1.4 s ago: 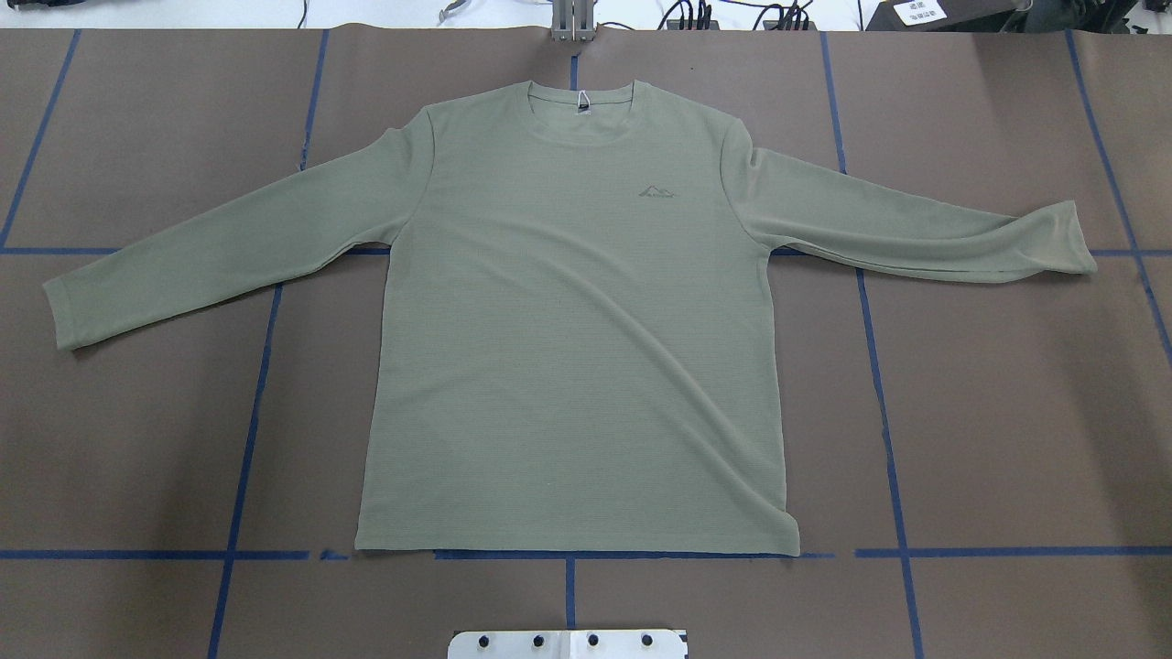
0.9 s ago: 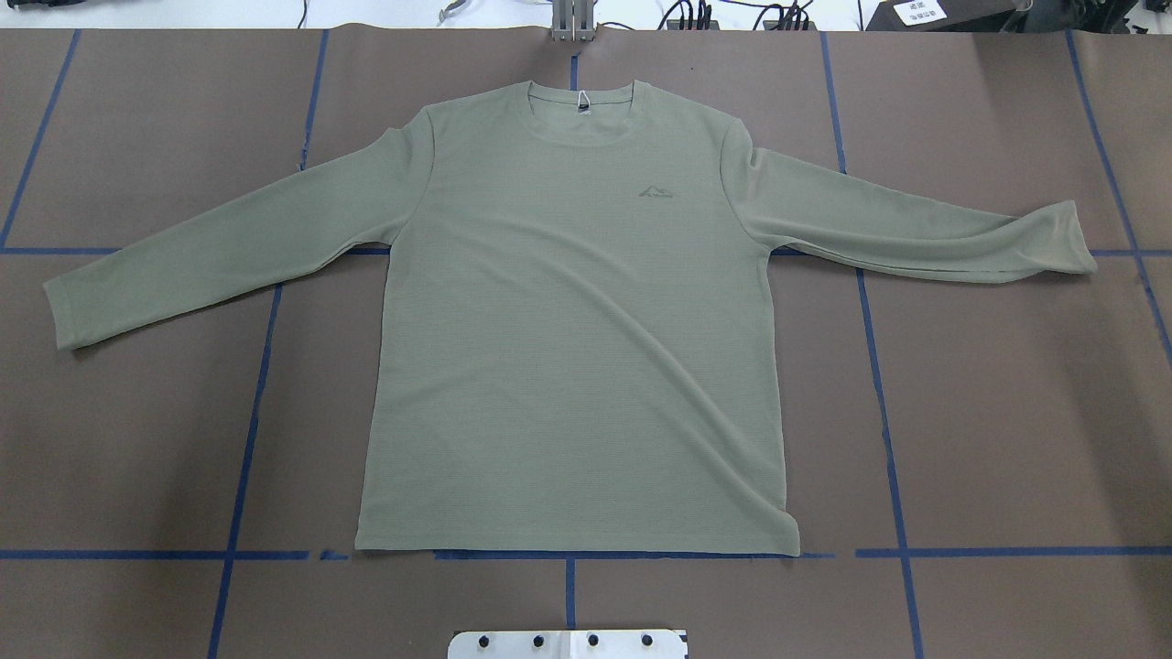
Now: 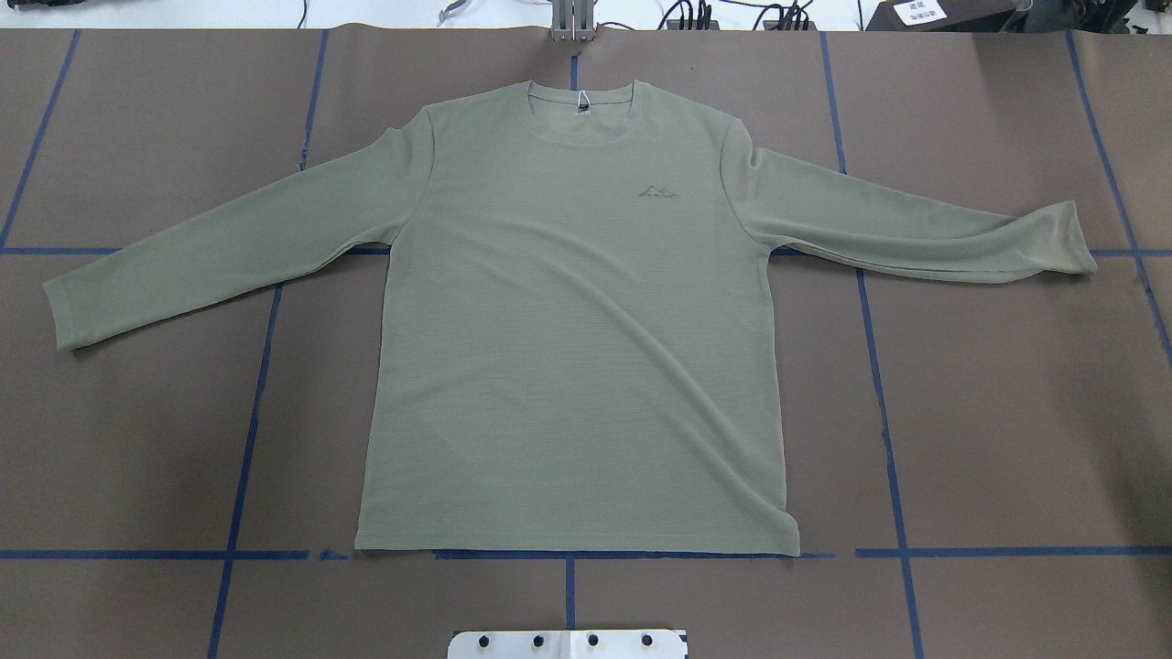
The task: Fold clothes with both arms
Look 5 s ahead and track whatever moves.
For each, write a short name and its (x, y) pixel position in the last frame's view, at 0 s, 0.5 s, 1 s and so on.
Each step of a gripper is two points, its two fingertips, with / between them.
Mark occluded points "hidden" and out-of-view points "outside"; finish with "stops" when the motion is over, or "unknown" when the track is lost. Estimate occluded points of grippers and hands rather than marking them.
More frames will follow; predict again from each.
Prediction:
green long-sleeve shirt: (569, 308) (569, 308) (569, 308) (569, 308) (569, 308) (569, 308) (562, 308) (556, 308) (547, 309) (537, 313) (533, 316)
robot's right gripper: outside (1151, 323)/outside (1088, 270)/(1149, 262) (1048, 258)/(1106, 250) (1050, 266)/(1107, 259) (1051, 260)/(1078, 257) (1041, 232)/(1043, 232) (934, 191)/(936, 191) (694, 161)/(696, 162) (492, 179)/(494, 179) (457, 207)/(460, 207)

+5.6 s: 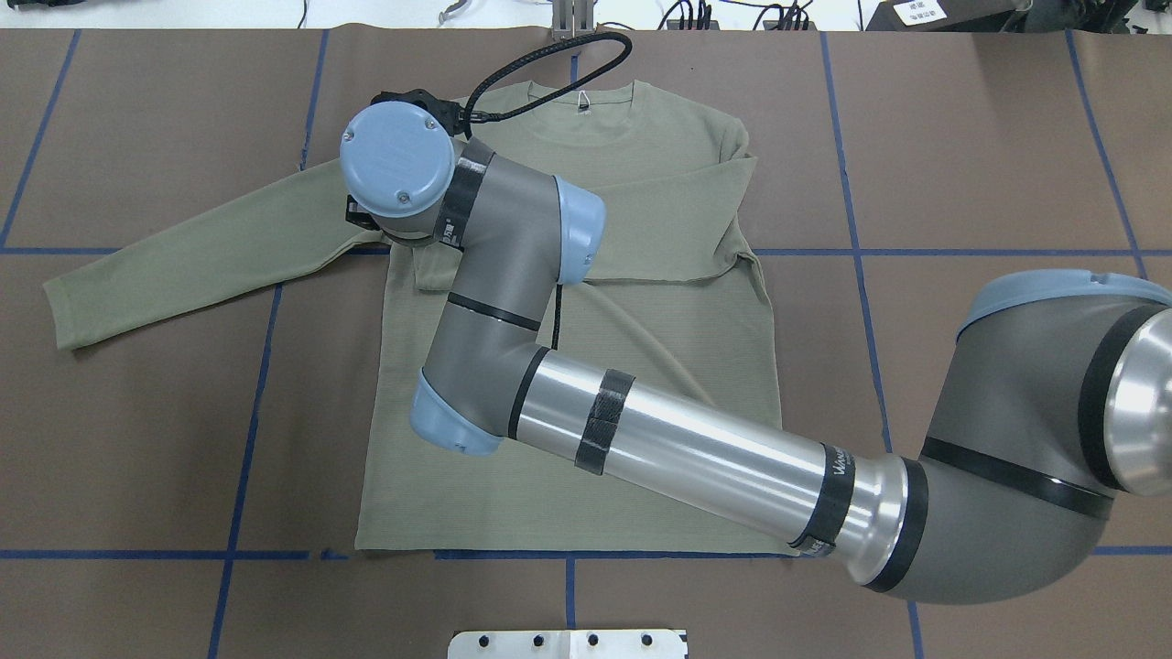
green long-sleeve shirt: (533, 317) (533, 317) (533, 317) (533, 317) (533, 317) (533, 317) (533, 317) (534, 317) (538, 317) (543, 317) (560, 318)
robot's left gripper: outside outside outside/(37, 236) (3, 272)/(72, 266) (23, 302)/(88, 293) (33, 312)/(94, 303) (43, 312)/(91, 305) (63, 307)/(87, 304) (90, 301)/(91, 301) (162, 262)/(163, 262) (308, 176)/(309, 175)
robot's right gripper: (390, 228)/(444, 234) (461, 198)/(536, 210) (726, 194)/(806, 195) (927, 192)/(1009, 181) (1004, 204)/(1085, 194) (1010, 217)/(1088, 208) (1008, 215)/(1087, 207) (1007, 214)/(1086, 206) (1010, 216)/(1088, 208) (1038, 227)/(1118, 221) (1117, 263)/outside

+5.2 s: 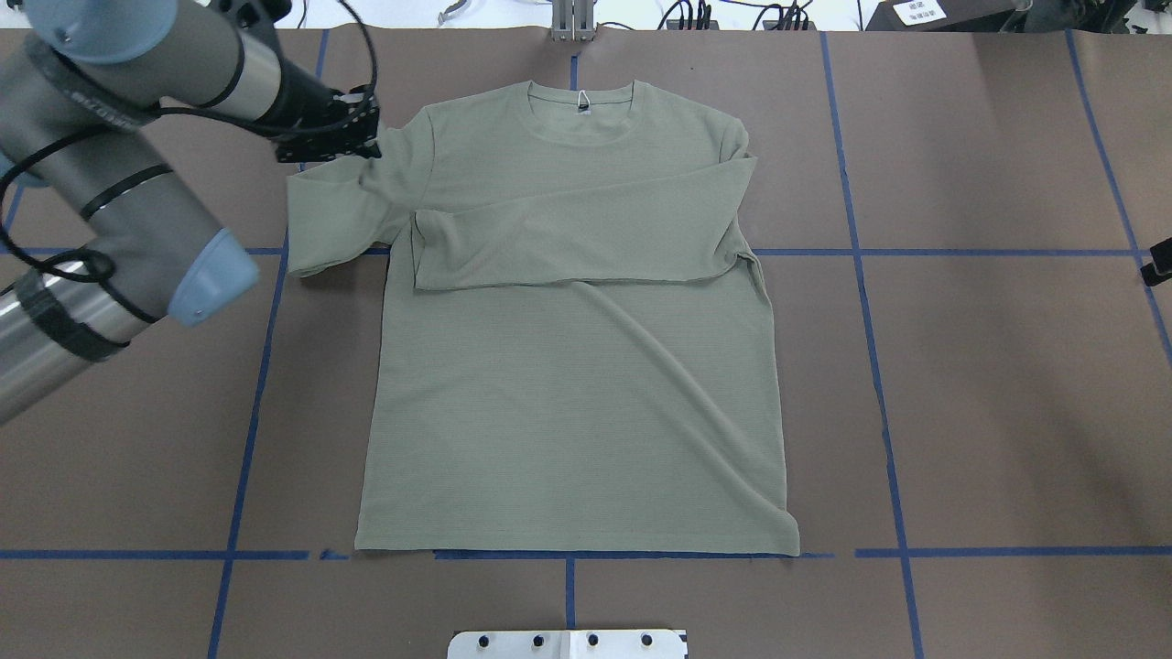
robot's left gripper: (373, 153)/(374, 153) (635, 157)/(636, 156) (724, 217)/(725, 216) (776, 278)/(799, 264) (692, 267)/(762, 238) (559, 268)/(628, 253) (437, 291)/(511, 290) (414, 296)/(489, 298) (399, 298)/(474, 301) stops
robot's right gripper: (1147, 277)/outside (1170, 296)/outside (1170, 297)/outside (1161, 293)/outside (1154, 291)/outside (1110, 315)/outside (1005, 383)/(1078, 394) (849, 444)/(921, 458) (744, 475)/(816, 485) (739, 499)/(811, 508) (752, 522)/(820, 529)

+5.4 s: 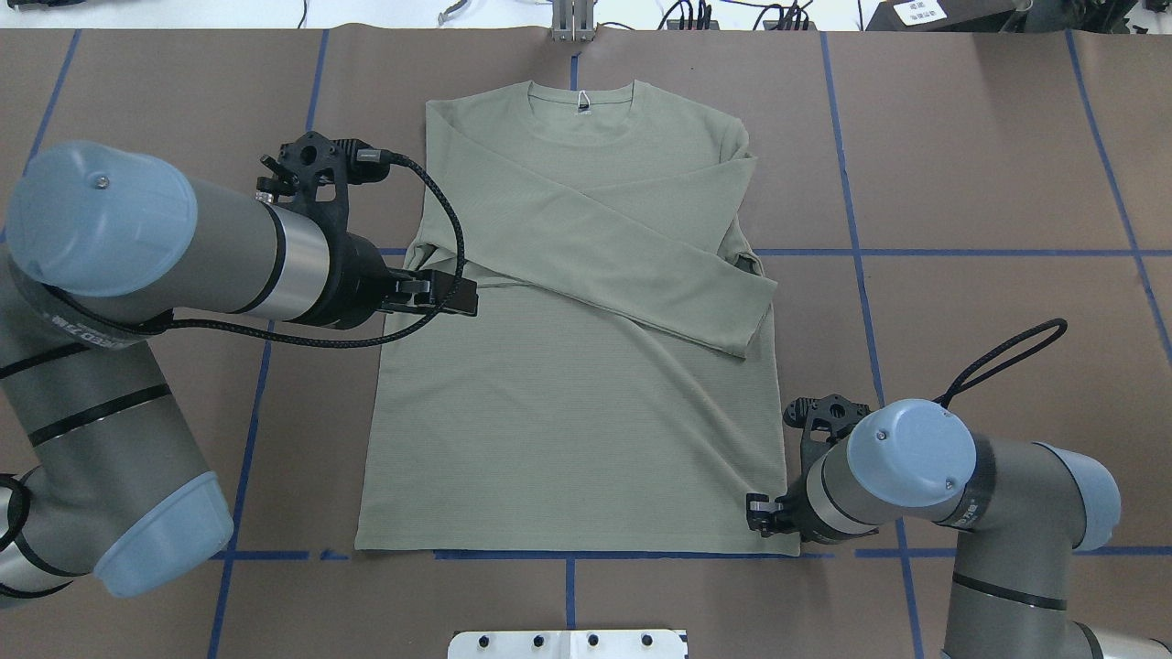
robot's left gripper: (397, 301)/(472, 305) (394, 302)/(469, 306) (358, 356)/(431, 357) (343, 460)/(415, 458) (344, 498)/(409, 494) (342, 525)/(399, 521) (353, 541)/(395, 537) (351, 534)/(392, 530) (359, 530)/(385, 528) (375, 528)/(379, 528) (362, 534)/(366, 534)
robot's right gripper: (768, 530)/(796, 533) (776, 532)/(778, 532) (766, 521)/(768, 521) (760, 509)/(763, 509) (757, 506)/(759, 506) (756, 502)/(758, 502) (756, 502)/(758, 502) (757, 500)/(759, 500) (758, 499)/(761, 499) (761, 495)/(763, 495) (787, 506)/(789, 507)

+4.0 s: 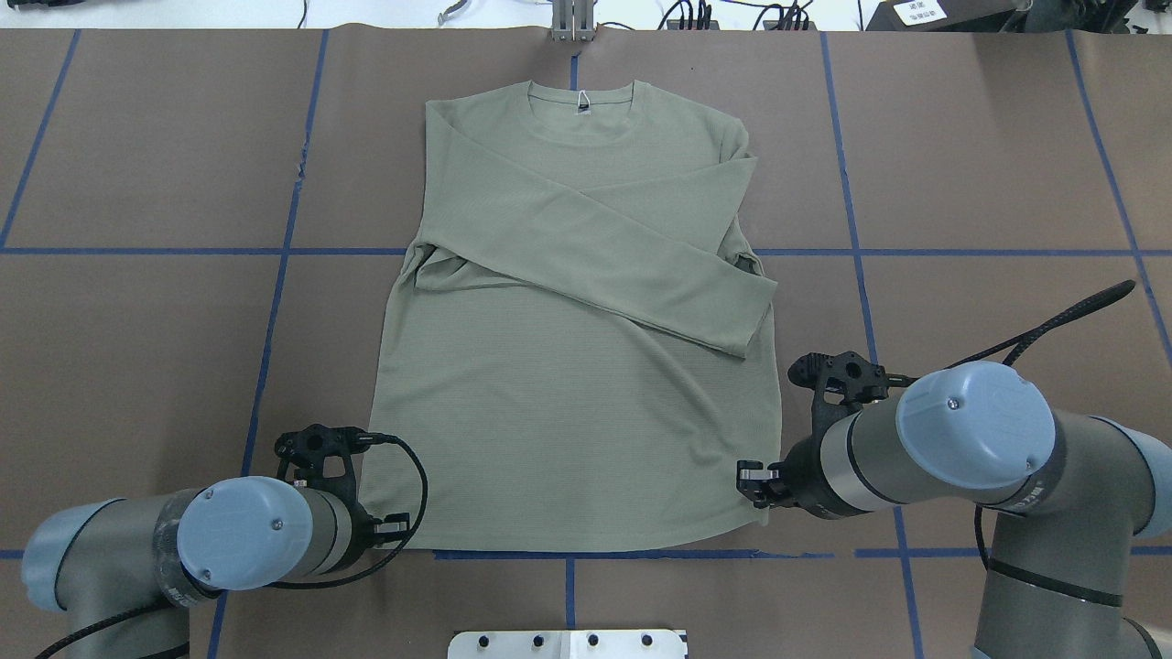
green long-sleeve shirt: (577, 326) (577, 326) (581, 347) (595, 415) (598, 420) (601, 347) (606, 331) (605, 316) (599, 308) stops
robot's left gripper: (360, 530)/(385, 528) (376, 528)/(379, 528) (362, 534)/(365, 534) (339, 620)/(343, 620) (364, 641)/(368, 641) (403, 429)/(407, 428) (430, 286)/(434, 285) (423, 204)/(425, 204) (414, 189)/(417, 189) (422, 186)/(425, 186) (424, 186)/(426, 185)
robot's right gripper: (758, 499)/(761, 499) (761, 495)/(763, 495) (788, 507)/(790, 508) (840, 602)/(843, 602) (852, 565)/(854, 566) (836, 394)/(839, 395) (823, 292)/(825, 293) (814, 257)/(816, 258) (800, 230)/(801, 231) (787, 212)/(789, 212) (785, 213)/(787, 214)

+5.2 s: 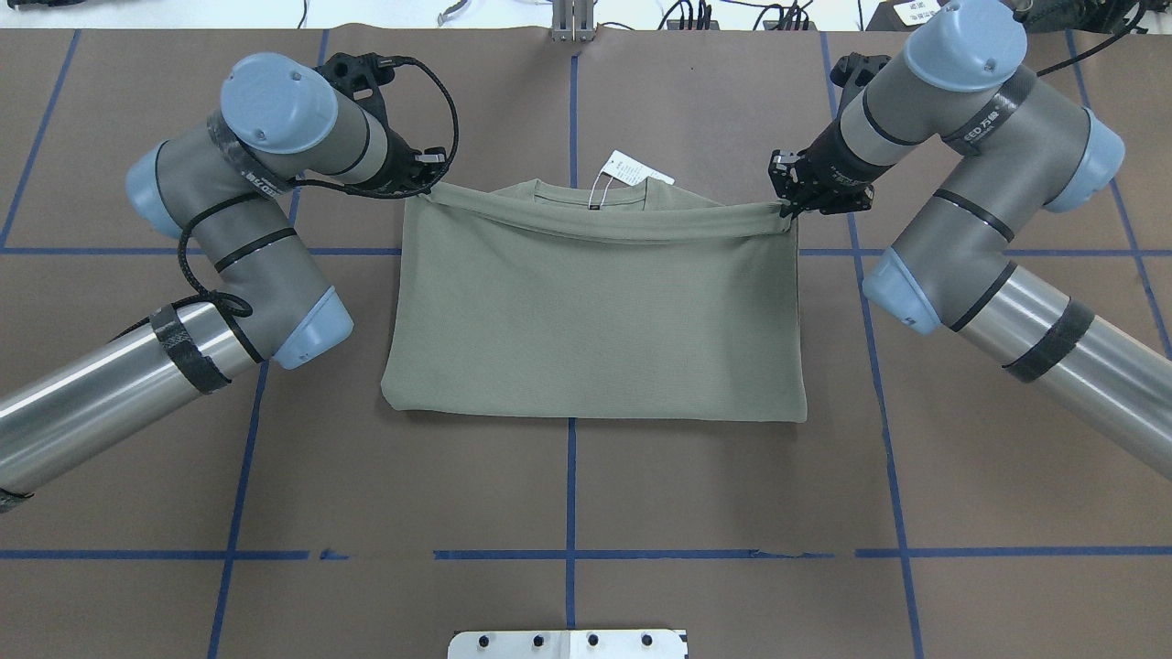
green long-sleeve shirt: (597, 306) (596, 307) (595, 308) (595, 308) (595, 308) (595, 308) (630, 354) (669, 408) (686, 448) stops
robot's left gripper: (423, 186)/(426, 185) (419, 185)/(443, 180) (402, 184)/(464, 170) (402, 182)/(465, 168) (405, 181)/(468, 168) (406, 180)/(470, 167) (410, 180)/(474, 166) (414, 177)/(478, 163) (417, 184)/(482, 171) (428, 287)/(493, 274) (446, 407)/(506, 384)
robot's right gripper: (784, 213)/(786, 214) (768, 207)/(802, 220) (754, 224)/(816, 248) (738, 346)/(802, 369) (744, 378)/(807, 399) (759, 392)/(783, 400) (784, 435)/(788, 436) (812, 605)/(818, 606) outside (760, 532)/(836, 565) (752, 453)/(824, 491)

